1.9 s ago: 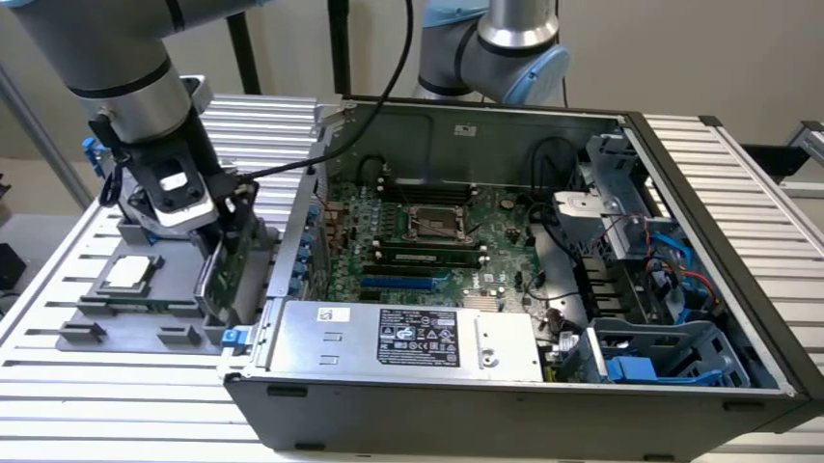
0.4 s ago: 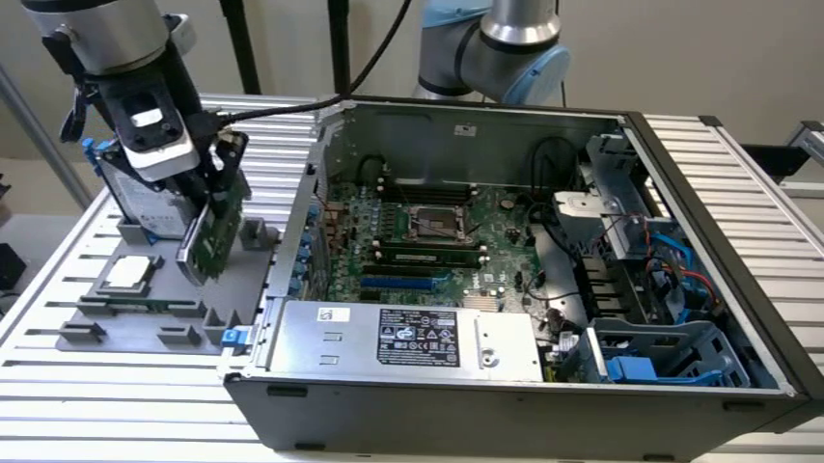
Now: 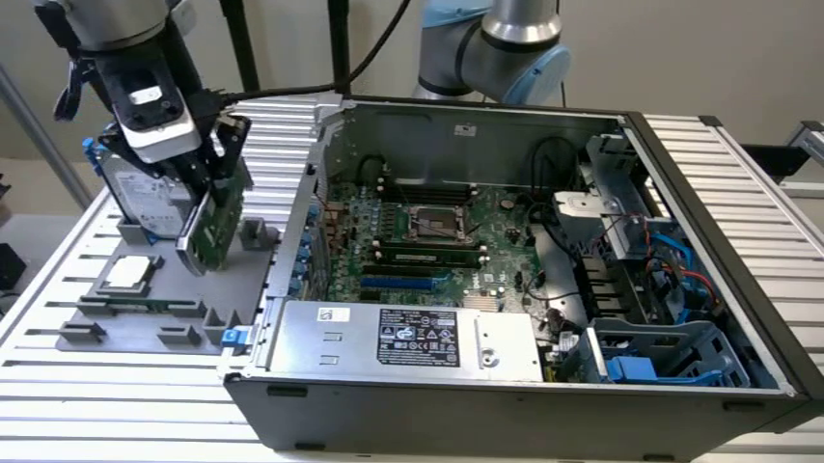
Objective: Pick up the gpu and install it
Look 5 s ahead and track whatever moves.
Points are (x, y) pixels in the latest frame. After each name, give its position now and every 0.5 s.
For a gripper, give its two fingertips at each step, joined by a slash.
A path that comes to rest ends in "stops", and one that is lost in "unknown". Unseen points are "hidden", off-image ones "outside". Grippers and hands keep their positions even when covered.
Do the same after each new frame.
graphics card: (214, 216) (223, 204) (235, 191) (250, 177) (270, 169) (290, 161) (310, 153) (335, 159) (361, 165) (386, 171) (411, 176)
gripper: (213, 201)/(213, 201) (223, 186)/(223, 186) (236, 170)/(236, 170) (251, 152)/(251, 152) (268, 133)/(268, 133) (290, 126)/(290, 126) (314, 127)/(314, 127) (340, 132)/(340, 132) (365, 139)/(365, 139) (390, 145)/(390, 145) (412, 151)/(412, 151)

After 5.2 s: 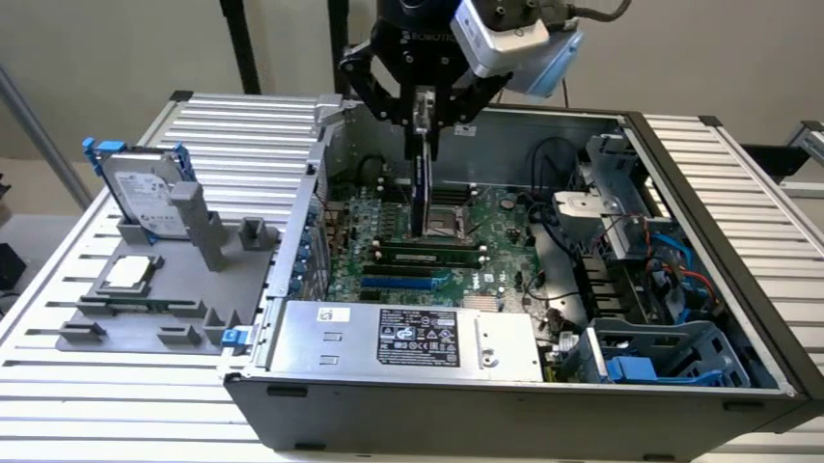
graphics card: (421, 179) (443, 186) (460, 192) (470, 196) stops
gripper: (421, 154)/(421, 154) (443, 160)/(443, 160) (463, 167)/(463, 167) (471, 174)/(471, 174) stops

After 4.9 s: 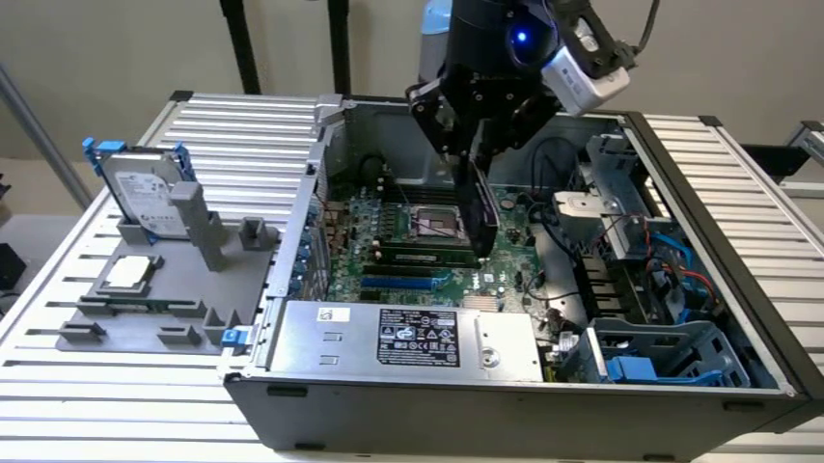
gripper: (469, 178)/(469, 178) (468, 181)/(468, 181) (467, 184)/(467, 184) (465, 188)/(465, 188) (465, 191)/(465, 191) (464, 193)/(464, 193) (465, 195)/(465, 195) (465, 198)/(465, 198) stops

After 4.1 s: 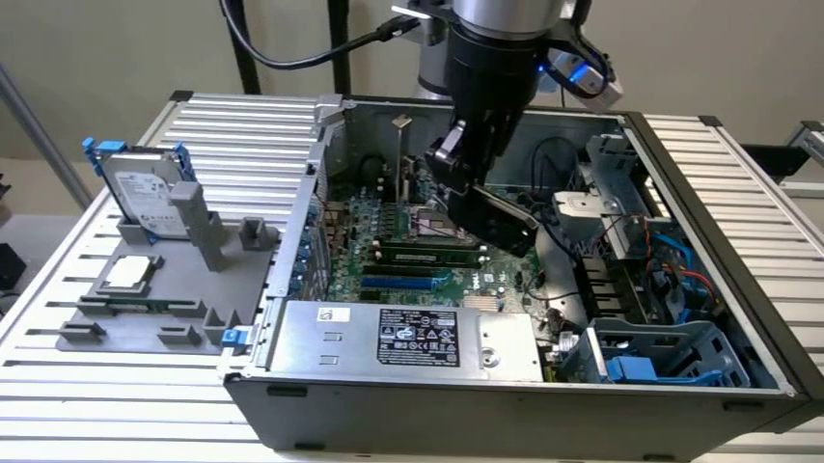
graphics card: (466, 205) (465, 206) (463, 208) (462, 210) (459, 212) (453, 216) (447, 219) (441, 222) (435, 226) (430, 230) (420, 235)
gripper: (466, 200)/(466, 200) (466, 202)/(466, 202) (466, 204)/(466, 204) (465, 207)/(465, 207) (463, 212)/(463, 212) (441, 219)/(441, 219) (439, 222)/(439, 222) (438, 225)/(438, 225) (437, 227)/(437, 227) (435, 231)/(435, 231) (423, 236)/(423, 236)

